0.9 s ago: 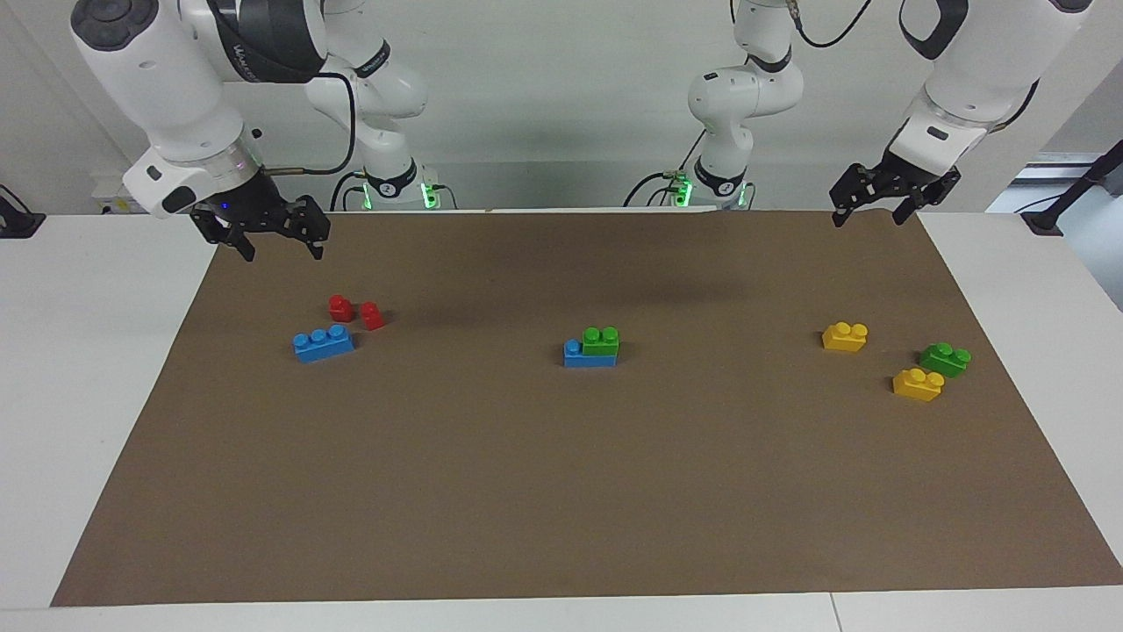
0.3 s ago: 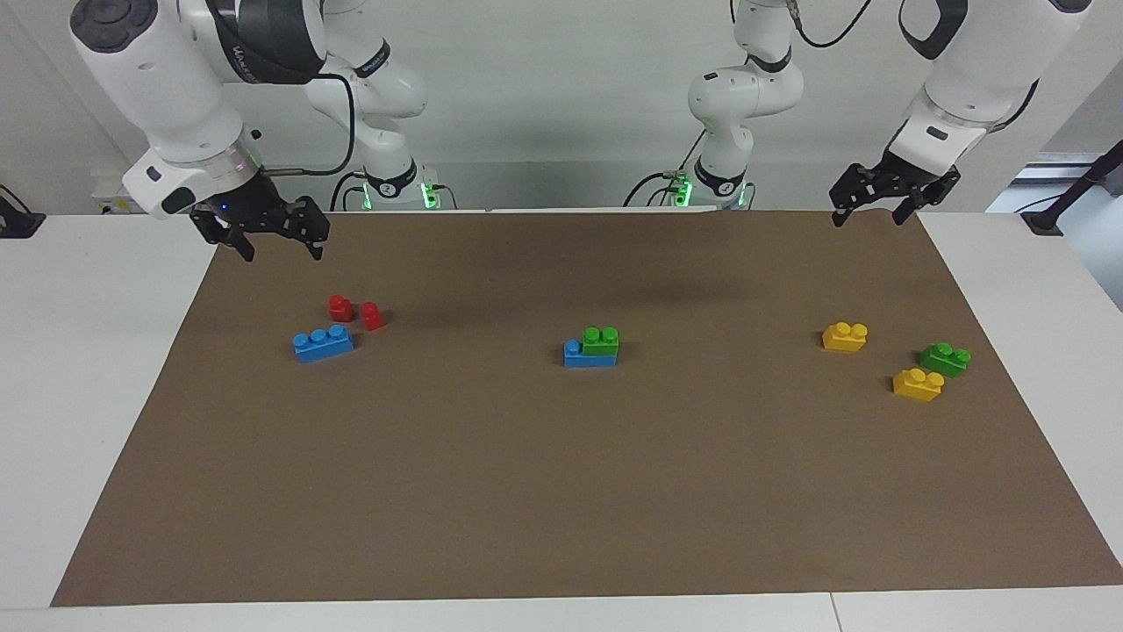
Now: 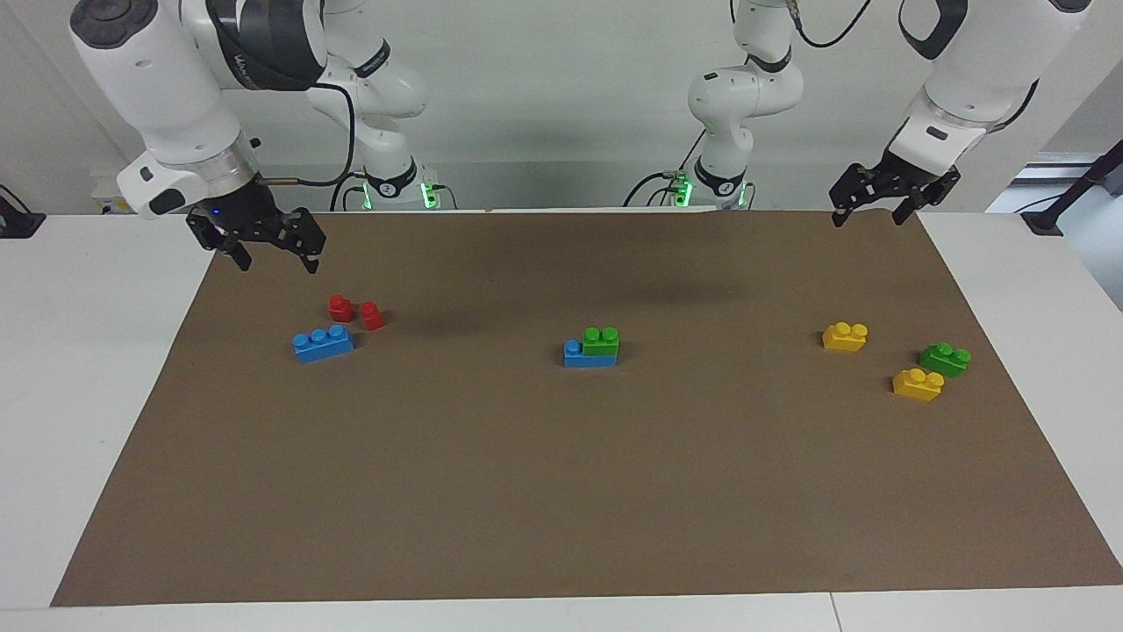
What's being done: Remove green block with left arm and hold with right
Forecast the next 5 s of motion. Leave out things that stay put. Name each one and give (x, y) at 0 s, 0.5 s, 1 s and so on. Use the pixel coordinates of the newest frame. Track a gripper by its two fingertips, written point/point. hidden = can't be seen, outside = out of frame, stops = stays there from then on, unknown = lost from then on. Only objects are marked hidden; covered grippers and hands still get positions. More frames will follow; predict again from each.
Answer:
robot's left gripper: (841, 222)/(897, 220) (841, 222)/(896, 220) (796, 238)/(846, 225) (729, 261)/(750, 228) (692, 279)/(691, 242) (644, 316)/(637, 278) (624, 335)/(613, 296) (621, 349)/(609, 311) (617, 357)/(605, 319) (613, 356)/(604, 327) (609, 351)/(605, 337)
robot's right gripper: (250, 265)/(312, 267) (358, 274)/(395, 302) (459, 299)/(466, 337) (522, 315)/(526, 354) (553, 329)/(556, 368) (564, 328)/(566, 366) (572, 333)/(574, 369) (576, 348)/(577, 364) stops

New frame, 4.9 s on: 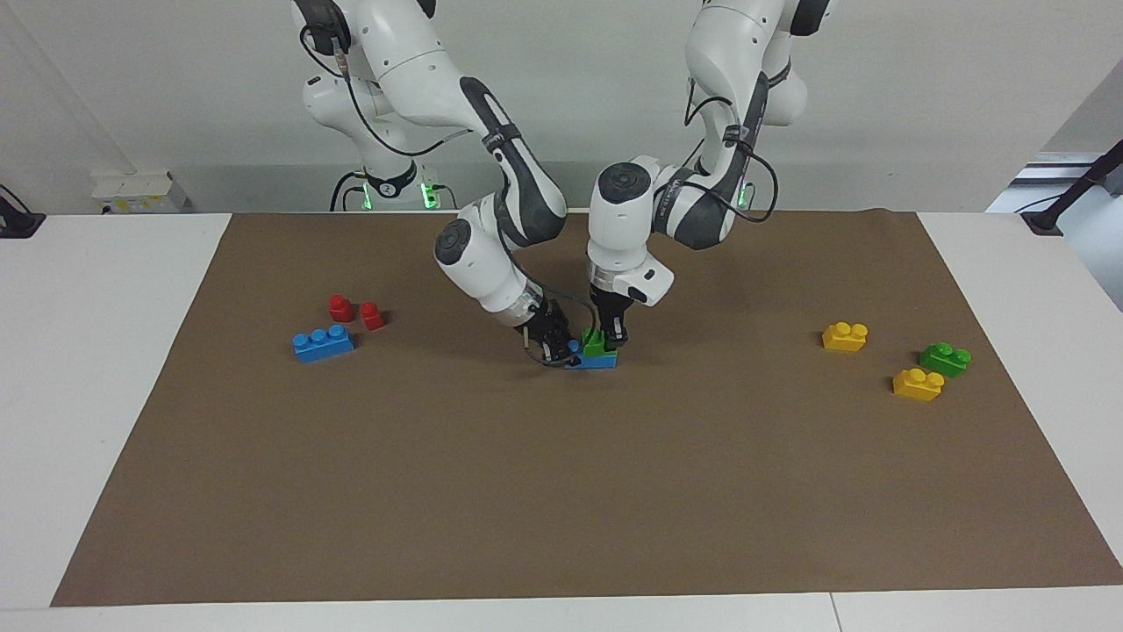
green block: (600, 341) (609, 334) (659, 320) (733, 333) (803, 362) (835, 393) (844, 404) stops
long blue block: (590, 355) (591, 356) (585, 360) (495, 378) (394, 384) (353, 386) stops
robot's left gripper: (609, 351)/(605, 337) (617, 342)/(612, 328) (675, 326)/(670, 312) (766, 346)/(763, 331) (826, 370)/(823, 355) (850, 402)/(848, 387) (859, 415)/(857, 401) (856, 425)/(854, 395) (853, 426)/(864, 389) (848, 363)/(889, 338) (852, 288)/(907, 276)
robot's right gripper: (576, 350)/(577, 364) (577, 351)/(578, 365) (567, 355)/(568, 370) (441, 378)/(440, 395) (351, 383)/(348, 400) (341, 381)/(339, 397) (343, 373)/(339, 404) (322, 341)/(326, 382) (297, 283)/(344, 299) (285, 238)/(345, 238) (268, 246)/(331, 245)

